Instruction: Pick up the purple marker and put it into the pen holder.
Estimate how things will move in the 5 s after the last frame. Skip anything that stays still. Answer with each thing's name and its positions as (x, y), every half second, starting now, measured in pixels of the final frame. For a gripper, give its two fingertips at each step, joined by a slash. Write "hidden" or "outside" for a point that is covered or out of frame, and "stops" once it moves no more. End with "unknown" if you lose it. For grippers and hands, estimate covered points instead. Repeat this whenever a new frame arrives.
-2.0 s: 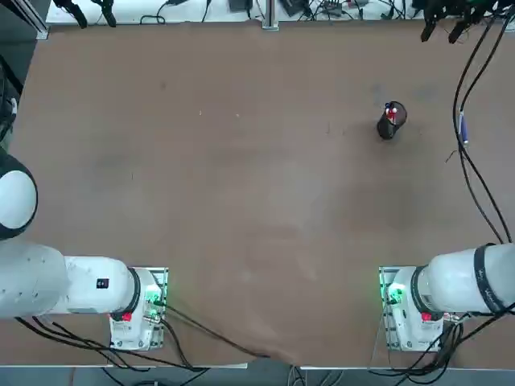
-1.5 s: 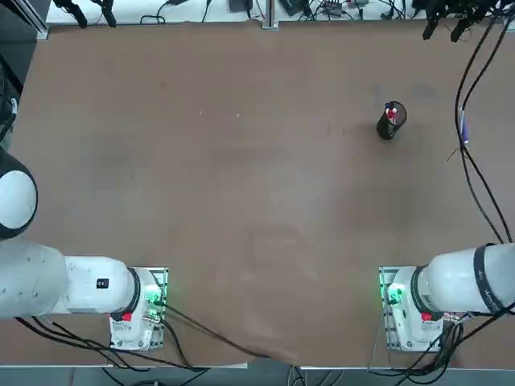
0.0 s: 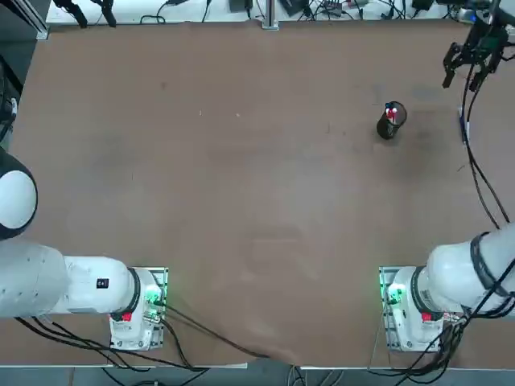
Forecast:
purple marker: (463, 126) (463, 126) (463, 126) (463, 126) (463, 126) (463, 126) (463, 118) (464, 101) (465, 83) (457, 71) (443, 68)
right gripper: (445, 86)/(472, 89) (453, 96)/(476, 98) (458, 107)/(479, 110) (454, 111)/(474, 114) (450, 109)/(468, 113) (452, 111)/(466, 114) (455, 102)/(466, 105) (457, 85)/(468, 87) (460, 67)/(469, 70) (457, 54)/(466, 57) (449, 52)/(457, 54)

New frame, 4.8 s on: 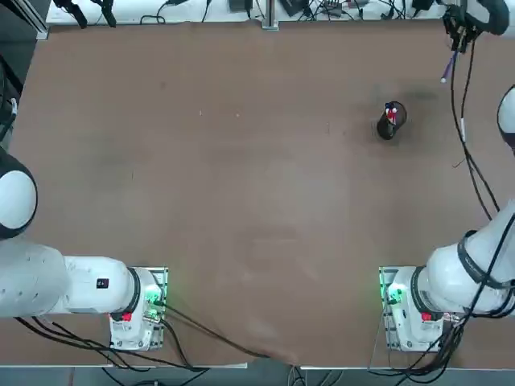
purple marker: (450, 67) (436, 69) (419, 82) (417, 88) (419, 90) (411, 97) (406, 102) (400, 112) (393, 123) stops
right gripper: (453, 50)/(462, 52) (445, 54)/(453, 55) (428, 68)/(436, 70) (424, 75)/(432, 77) (426, 78)/(433, 81) (418, 85)/(425, 88) (412, 90)/(420, 93) (407, 87)/(419, 92) (401, 84)/(419, 90) (405, 73)/(426, 79) (416, 61)/(440, 65)

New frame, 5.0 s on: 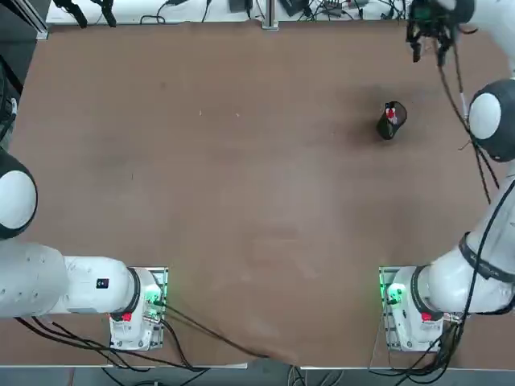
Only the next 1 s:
right gripper: (416, 61)/(440, 65) (424, 47)/(452, 50) (418, 26)/(444, 29)

